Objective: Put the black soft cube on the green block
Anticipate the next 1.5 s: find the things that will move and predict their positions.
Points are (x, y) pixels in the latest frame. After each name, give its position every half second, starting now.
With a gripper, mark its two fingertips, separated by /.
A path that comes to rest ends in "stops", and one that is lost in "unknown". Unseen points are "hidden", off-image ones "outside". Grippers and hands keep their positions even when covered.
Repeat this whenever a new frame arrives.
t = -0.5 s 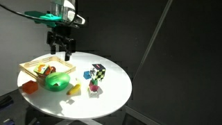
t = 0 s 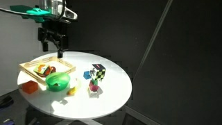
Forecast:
gripper: (59, 58)/(46, 52) (56, 53)/(42, 47) (53, 49)/(39, 43) (53, 49)/(39, 43)

